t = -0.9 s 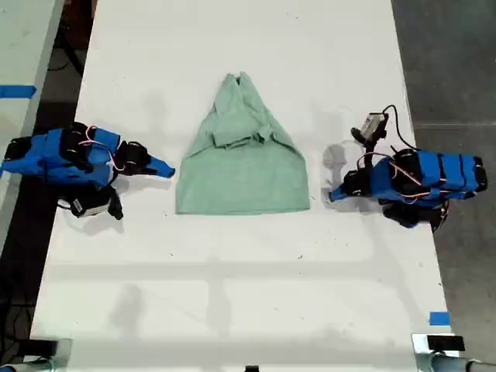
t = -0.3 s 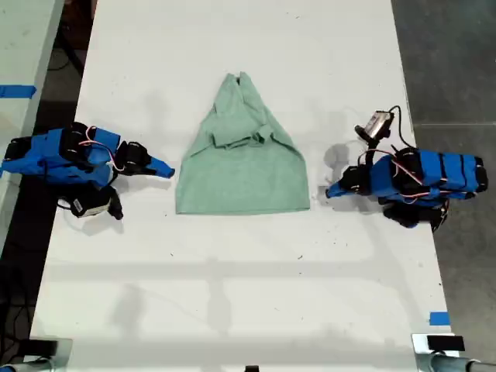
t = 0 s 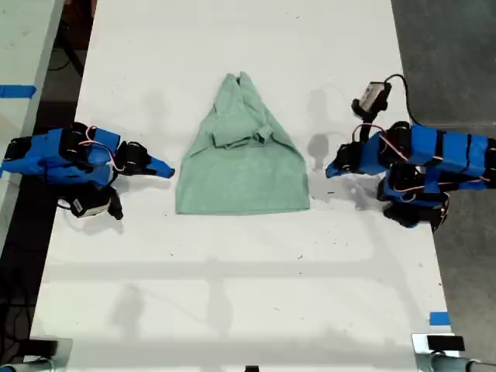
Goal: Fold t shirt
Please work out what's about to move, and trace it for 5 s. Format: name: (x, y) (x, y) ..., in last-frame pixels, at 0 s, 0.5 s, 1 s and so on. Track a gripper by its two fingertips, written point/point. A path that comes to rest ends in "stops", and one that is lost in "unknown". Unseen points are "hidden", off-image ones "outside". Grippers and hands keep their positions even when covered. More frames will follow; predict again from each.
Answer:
green t-shirt: (242, 159) (242, 159) (254, 165) (248, 164) stops
robot's right gripper: (326, 170)/(327, 170) (309, 167)/(321, 169) (312, 180)/(315, 180) (282, 171)/(284, 171) (262, 188)/(274, 185) (300, 173)/(302, 173) (332, 191)/(333, 192) stops

